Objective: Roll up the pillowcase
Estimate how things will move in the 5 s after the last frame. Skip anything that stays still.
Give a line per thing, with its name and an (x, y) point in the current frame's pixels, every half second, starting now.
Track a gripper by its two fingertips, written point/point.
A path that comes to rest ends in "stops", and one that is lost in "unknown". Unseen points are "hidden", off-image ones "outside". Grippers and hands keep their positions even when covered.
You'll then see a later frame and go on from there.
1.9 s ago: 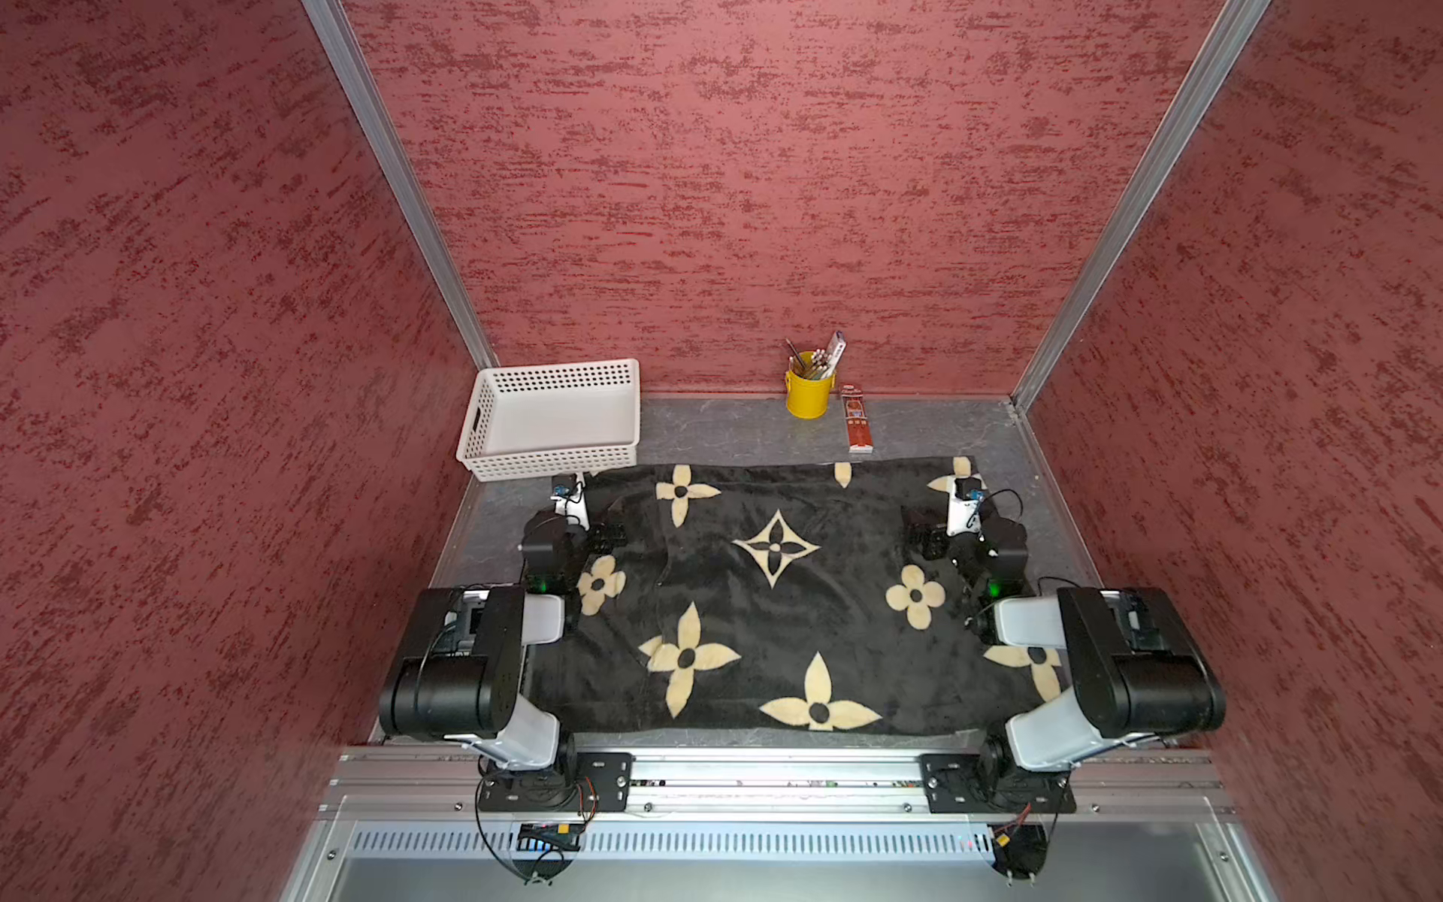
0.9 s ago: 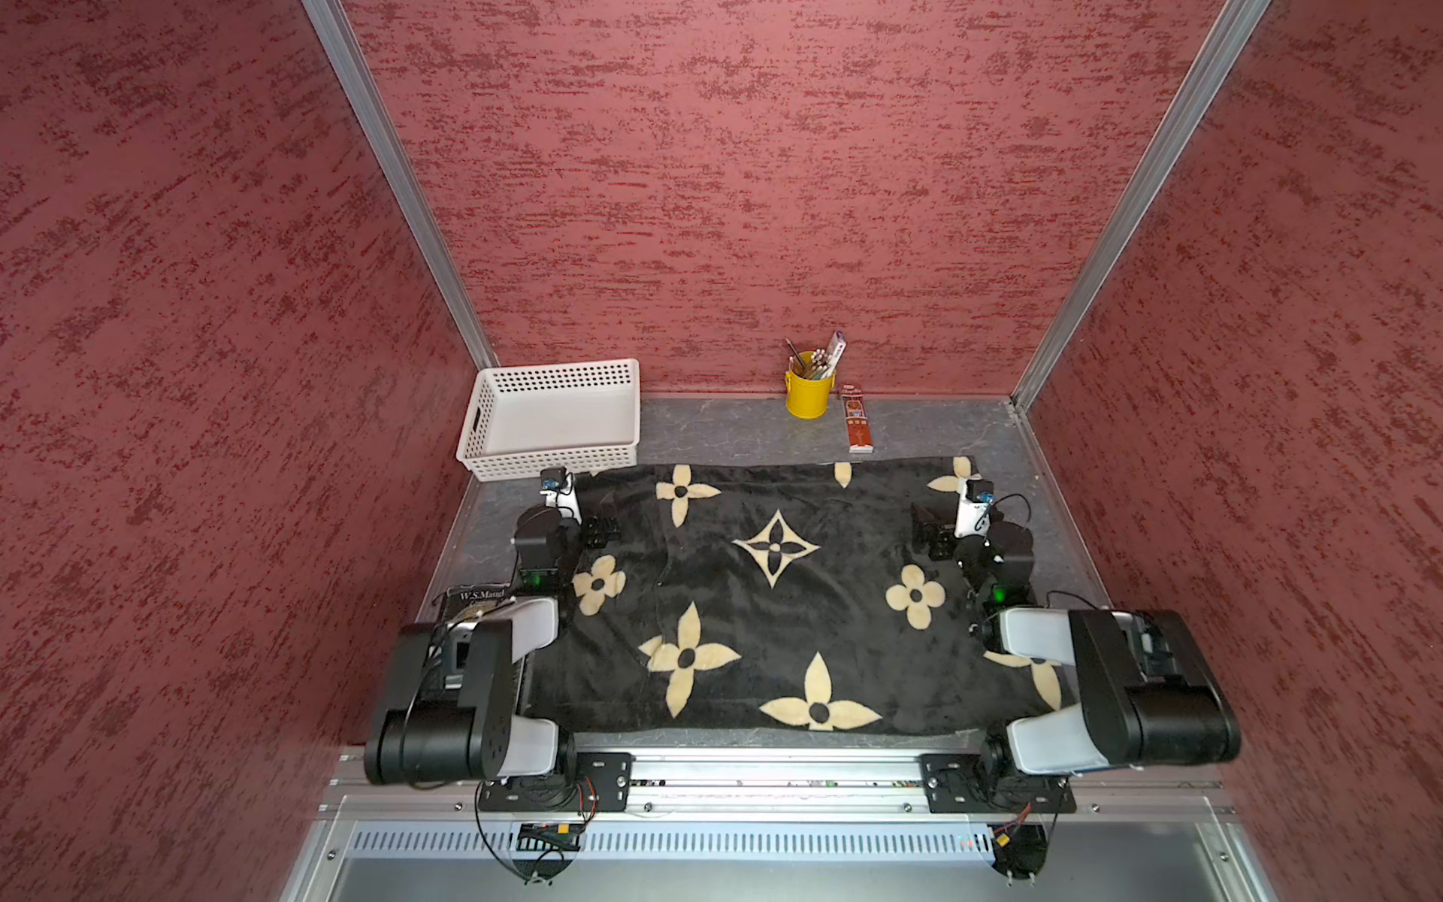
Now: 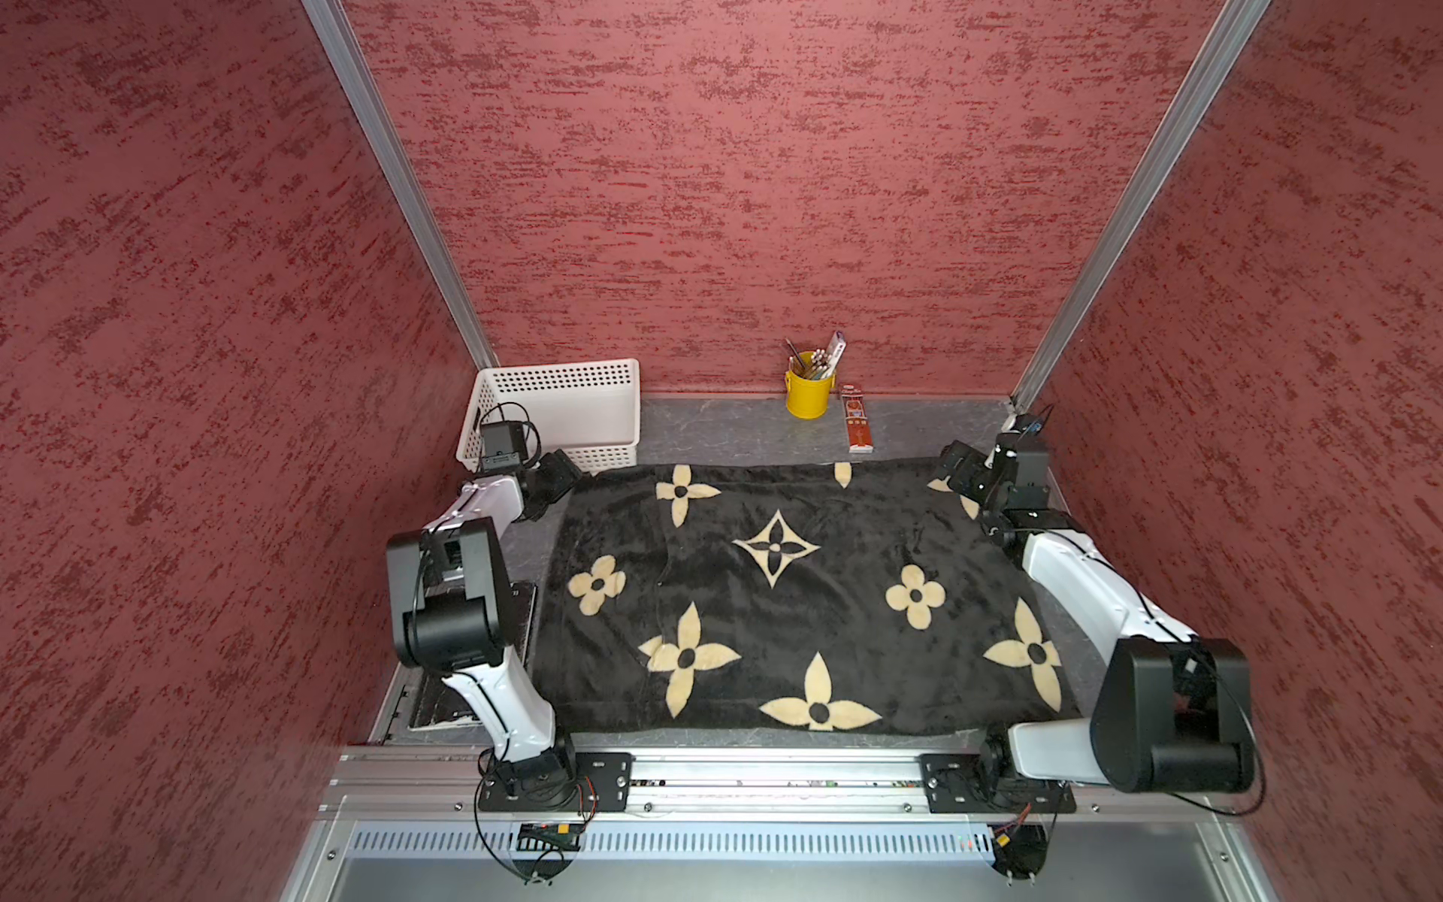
black pillowcase with cream flowers: (794, 598) (794, 598) (794, 598) (794, 598) (794, 598) (794, 598) (796, 600) (796, 600) (796, 600) (796, 600) (787, 555)
robot's left gripper: (551, 495)/(579, 470) (570, 487)/(597, 468) (574, 479)/(599, 463) (574, 482)/(601, 465) (578, 483)/(603, 467) (588, 479)/(590, 477) (603, 552)/(628, 535) (594, 517)/(615, 501) (603, 539)/(620, 528) (606, 516)/(607, 516) (546, 402)/(547, 402)
robot's right gripper: (947, 450)/(996, 474) (937, 448)/(986, 471) (959, 454)/(985, 468) (963, 453)/(984, 465) (975, 461)/(980, 464) (984, 470)/(985, 470) (990, 481)/(991, 482) (991, 480)/(991, 481) (990, 480)/(991, 481) (993, 474)/(994, 475) (1013, 401)/(1014, 402)

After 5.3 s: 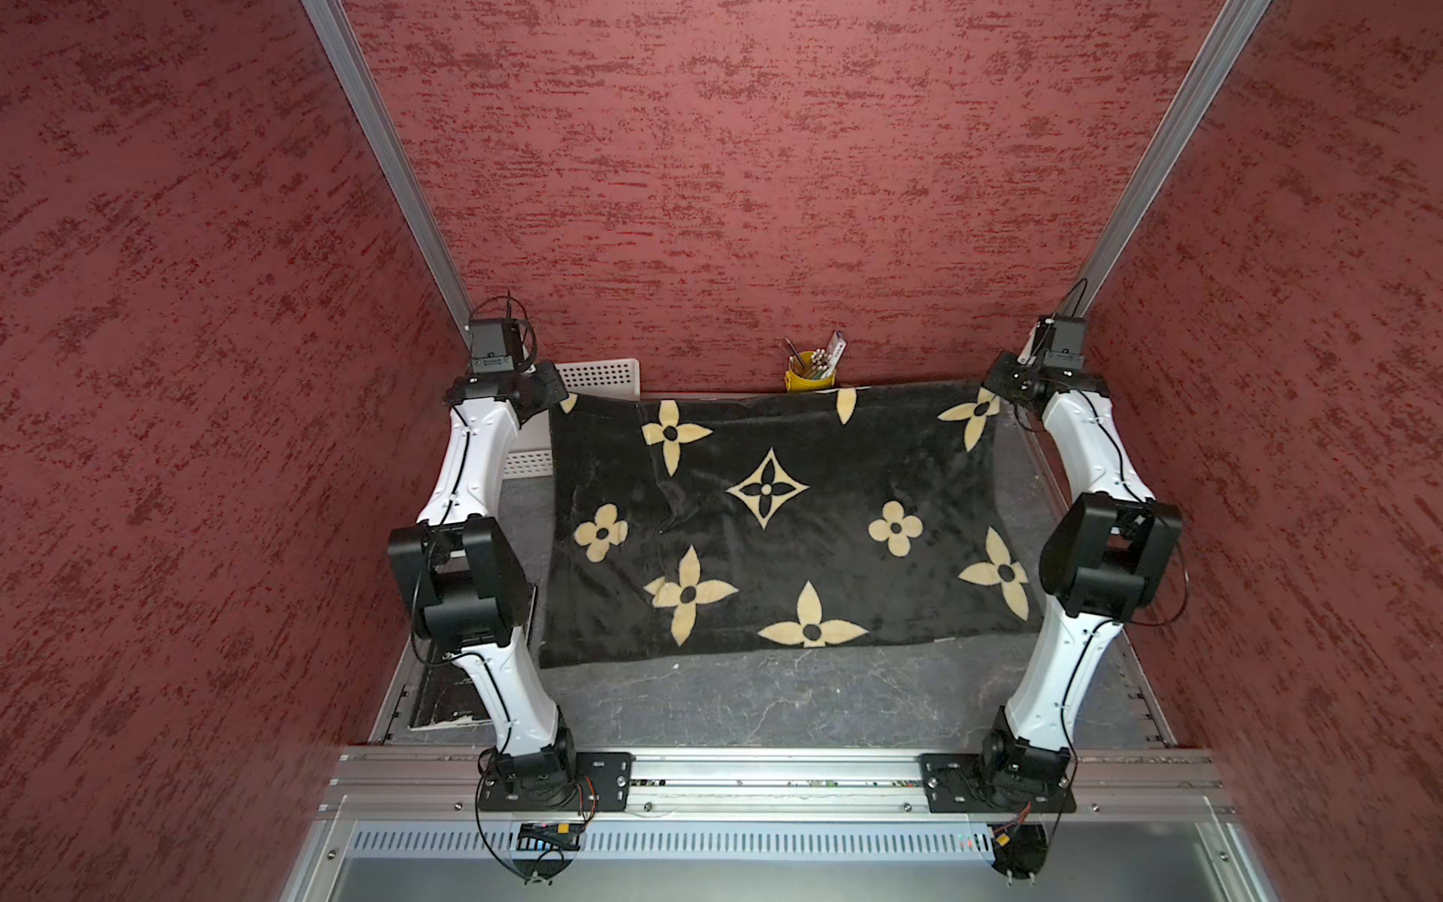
black pillowcase with cream flowers: (780, 523) (782, 541) (787, 565) (787, 569) (787, 571) (787, 571) (787, 572) (787, 573) (787, 573) (787, 573) (753, 575)
robot's left gripper: (546, 388)/(547, 388) (531, 440)/(531, 439) (527, 509)/(527, 508) (533, 547)/(533, 546) (529, 570)/(530, 570) (529, 586)/(530, 585) (522, 596)/(522, 595) (531, 620)/(532, 620) (518, 636)/(545, 598) (625, 560)/(634, 555) (653, 588)/(655, 587)
robot's right gripper: (1006, 376)/(1007, 376) (1010, 428)/(1011, 429) (1037, 487)/(1038, 487) (1043, 527)/(1043, 528) (1044, 547)/(1045, 547) (1041, 567)/(1042, 568) (1048, 574)/(1049, 575) (1043, 588)/(1044, 588) (1027, 566)/(1068, 599) (957, 550)/(972, 558) (909, 563)/(916, 566)

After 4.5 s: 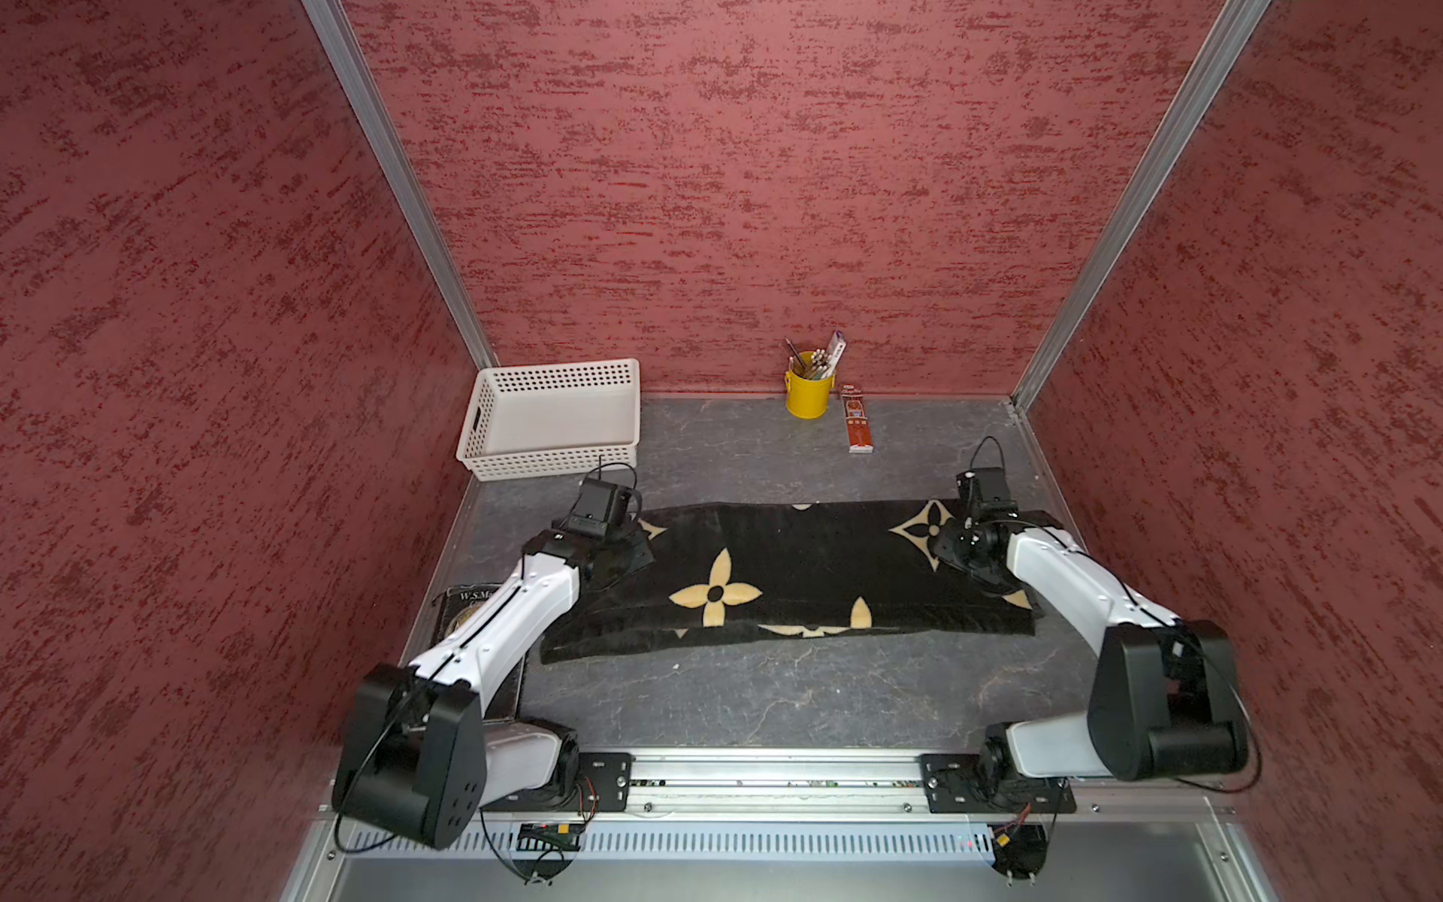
black pillowcase with cream flowers: (787, 573) (751, 575) (716, 579) (703, 579) (710, 572) (724, 559) (730, 551) stops
robot's left gripper: (633, 558)/(641, 554) (653, 592)/(654, 592) (661, 622)/(662, 621) (691, 627)/(692, 626) (707, 618)/(707, 617) (734, 600)/(735, 599) (735, 569)/(751, 558) (635, 606)/(665, 575) (602, 683)/(634, 643) (613, 663)/(622, 652) (614, 658)/(617, 655)
robot's right gripper: (951, 553)/(965, 560) (904, 560)/(911, 563) (799, 507)/(806, 508) (730, 472)/(751, 474) (753, 482)/(769, 481) (768, 492)/(781, 491) (768, 463)/(788, 460) (753, 501)/(777, 495) (740, 588)/(768, 573) (721, 617)/(748, 594) (697, 719)/(706, 683)

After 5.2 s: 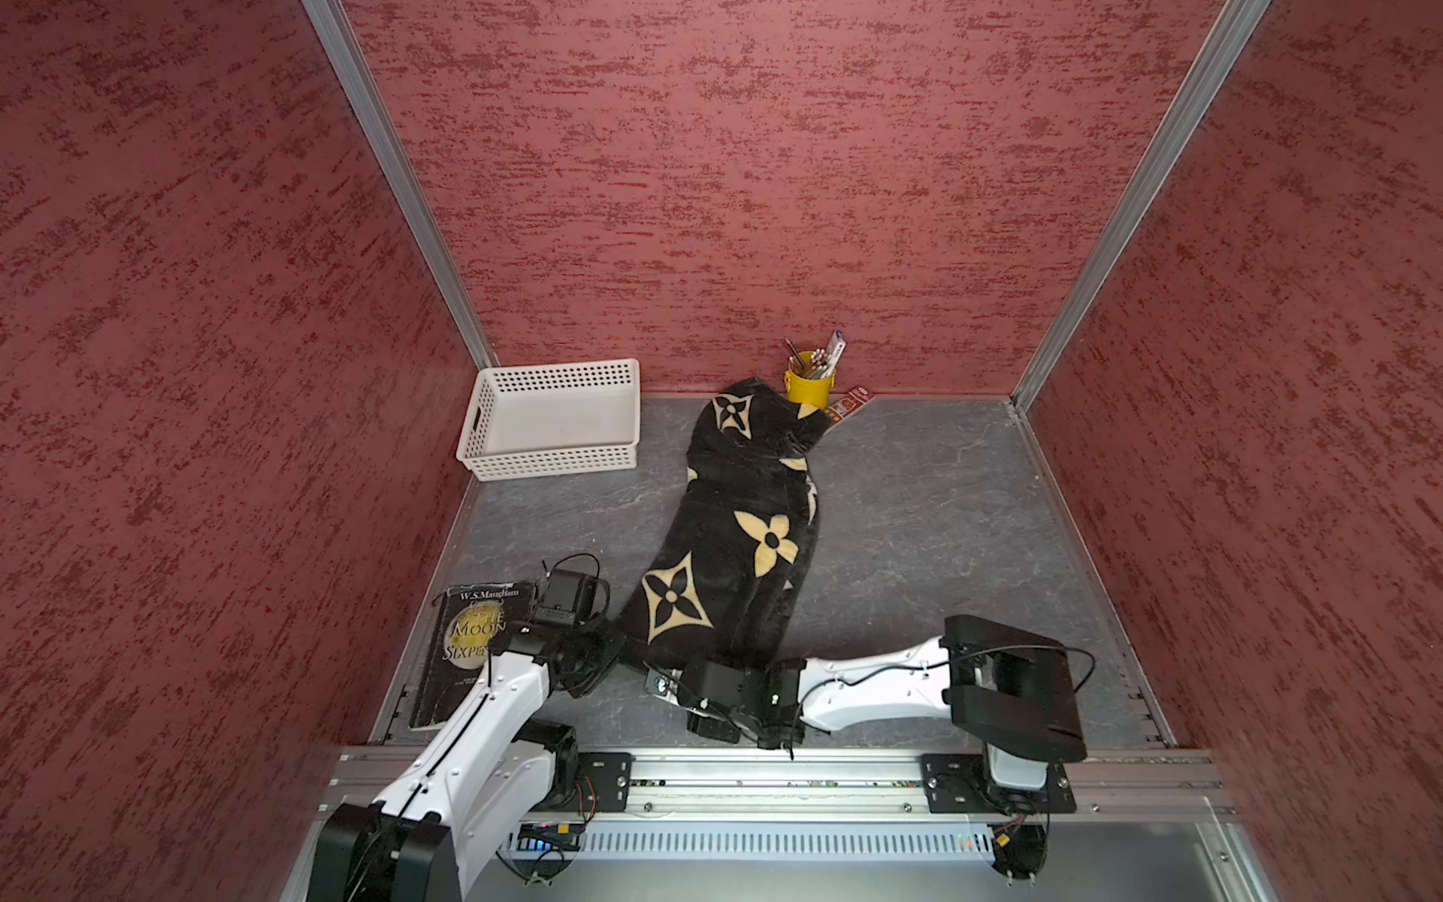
robot's left gripper: (614, 659)/(617, 656) (614, 659)/(614, 659) (615, 606)/(615, 605) (638, 592)/(639, 591) (649, 581)/(649, 580) (653, 584)/(654, 584) (653, 583)/(654, 583) (646, 570)/(663, 555) (585, 585)/(625, 541) (574, 607)/(612, 559) (574, 607)/(612, 560)
robot's right gripper: (693, 710)/(701, 674) (691, 687)/(693, 681) (685, 666)/(686, 665) (707, 638)/(708, 637) (719, 626)/(720, 625) (722, 613)/(729, 603) (754, 655)/(755, 654) (752, 639)/(761, 625) (696, 666)/(707, 632) (680, 649)/(689, 613) (687, 636)/(687, 633)

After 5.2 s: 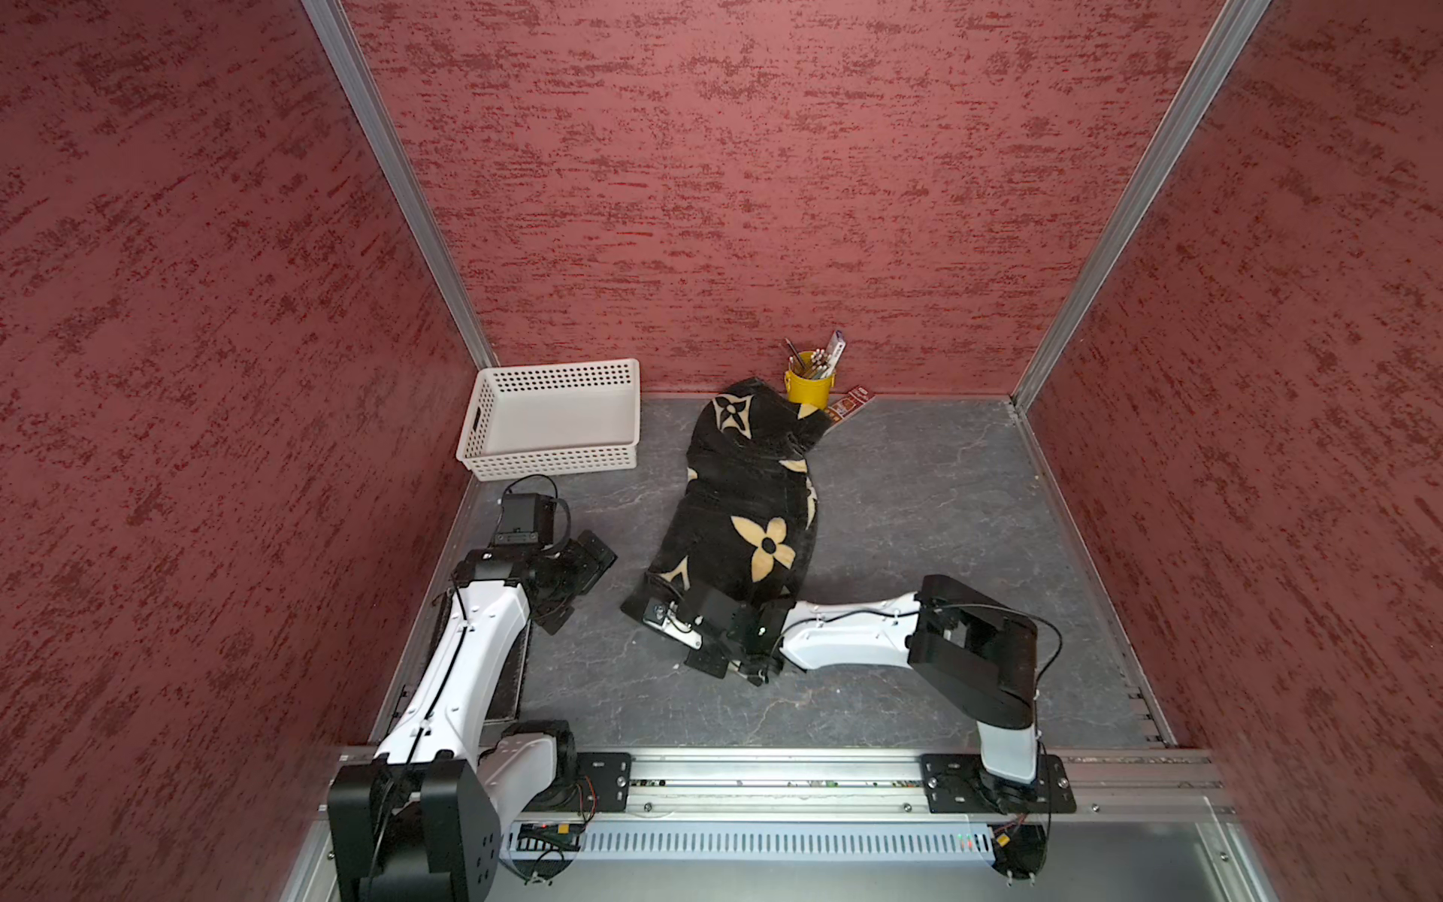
robot's left gripper: (573, 607)/(612, 560) (602, 609)/(637, 576) (658, 606)/(668, 599) (679, 577)/(683, 573) (678, 574)/(682, 570) (675, 572)/(679, 569) (673, 573)/(677, 570) (673, 574)/(677, 570) (673, 574)/(677, 569) (621, 556)/(641, 532) (606, 574)/(627, 551)
robot's right gripper: (689, 633)/(690, 632) (700, 608)/(702, 607) (706, 598)/(707, 598) (710, 591)/(712, 590) (722, 580)/(736, 568) (766, 622)/(772, 615) (764, 599)/(781, 579) (706, 619)/(716, 586) (703, 608)/(707, 590) (696, 616)/(697, 613) (697, 620)/(699, 618)

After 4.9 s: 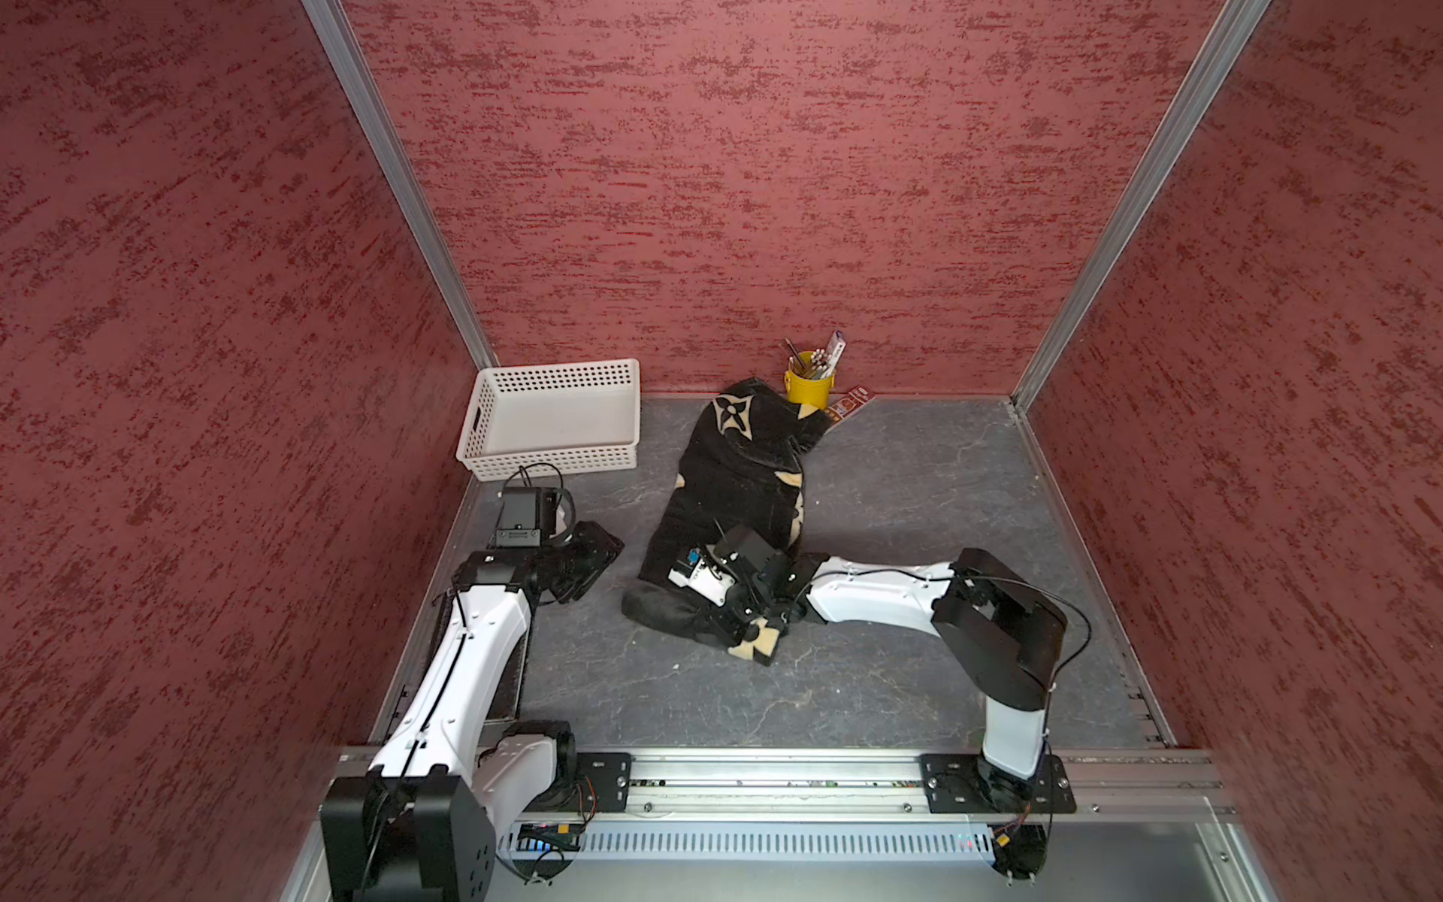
robot's left gripper: (602, 567)/(622, 545) (652, 597)/(672, 583) (665, 562)/(680, 552) (633, 562)/(647, 551) (662, 606)/(672, 599) (657, 603)/(666, 596) (655, 602)/(664, 594) (646, 597)/(656, 587) (618, 572)/(631, 559) (644, 585)/(660, 573) (653, 572)/(671, 559)
robot's right gripper: (695, 625)/(696, 623) (697, 589)/(699, 588) (697, 597)/(698, 596) (687, 620)/(688, 620) (688, 613)/(690, 613) (703, 599)/(723, 575) (698, 641)/(706, 597) (702, 625)/(702, 623) (711, 600)/(712, 598) (722, 577)/(723, 576) (722, 573)/(735, 570)

